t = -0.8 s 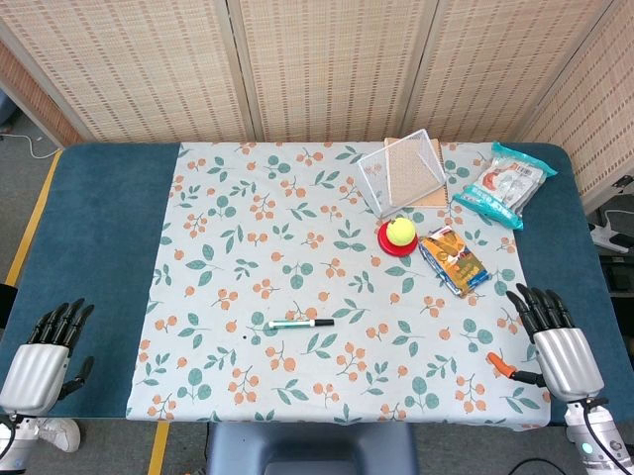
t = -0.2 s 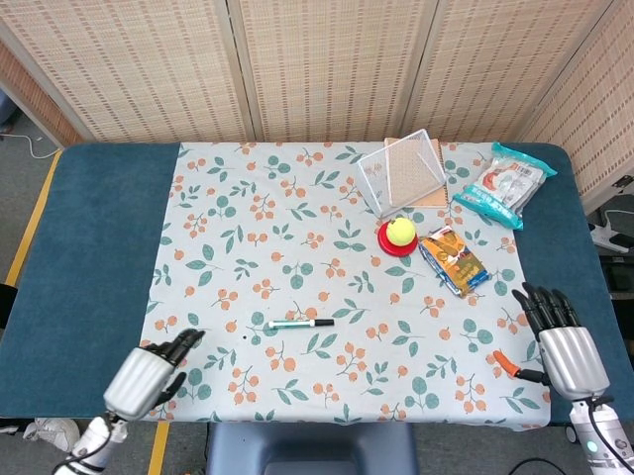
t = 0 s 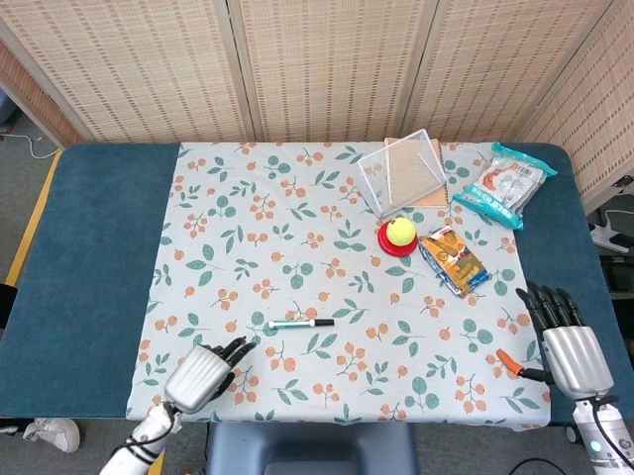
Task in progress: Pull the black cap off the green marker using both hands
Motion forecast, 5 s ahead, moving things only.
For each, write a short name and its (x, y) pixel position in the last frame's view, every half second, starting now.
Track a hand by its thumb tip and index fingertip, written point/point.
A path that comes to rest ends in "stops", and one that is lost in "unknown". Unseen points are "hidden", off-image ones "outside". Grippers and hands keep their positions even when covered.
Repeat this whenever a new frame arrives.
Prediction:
green and white marker: (298, 324) (298, 324) (298, 325) (296, 327) (302, 328) (314, 334) (323, 341) (325, 338) (326, 339) (328, 341) (329, 343)
black marker cap: (324, 323) (324, 323) (324, 322) (322, 326) (330, 329) (344, 335) (353, 343) (355, 340) (356, 341) stops
left robot hand: (233, 374)/(255, 344) (271, 346)/(284, 325) (289, 333)/(297, 319) (290, 334)/(297, 320) (295, 334)/(302, 320) (306, 341)/(313, 326) (317, 348)/(324, 333) (319, 345)/(326, 330) (320, 346)/(327, 331) stops
right robot hand: (497, 350)/(517, 289) (502, 348)/(523, 288) (505, 347)/(526, 286) (503, 348)/(524, 287) (469, 348)/(475, 298) (406, 338)/(403, 308) (369, 340)/(364, 320) (363, 350)/(359, 329) (359, 351)/(359, 334) (357, 350)/(359, 338) (357, 349)/(359, 340)

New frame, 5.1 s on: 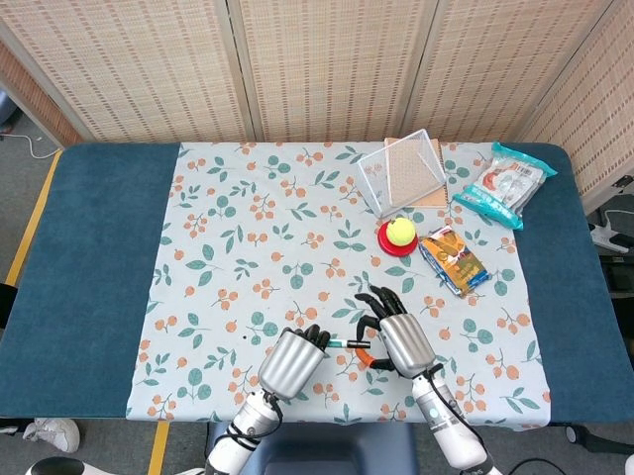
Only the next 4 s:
green and white marker: (329, 343) (330, 346) (331, 346) (331, 349) (330, 350) (318, 333) (303, 329) (307, 324) (307, 324)
black marker cap: (359, 344) (361, 343) (361, 339) (365, 344) (366, 349) (364, 328) stops
left robot hand: (323, 349)/(329, 335) (323, 352)/(330, 339) (322, 353)/(329, 340) (323, 355)/(331, 342) (322, 356)/(330, 342) (310, 340)/(318, 326) (294, 335)/(302, 317) (284, 342)/(303, 305) (158, 368)/(162, 318)
right robot hand: (357, 349)/(360, 339) (359, 348)/(361, 338) (361, 344)/(363, 334) (368, 341)/(374, 336) (379, 330)/(392, 344) (402, 327)/(411, 341) (430, 341)/(438, 347) (481, 352)/(479, 294) (536, 362)/(538, 304)

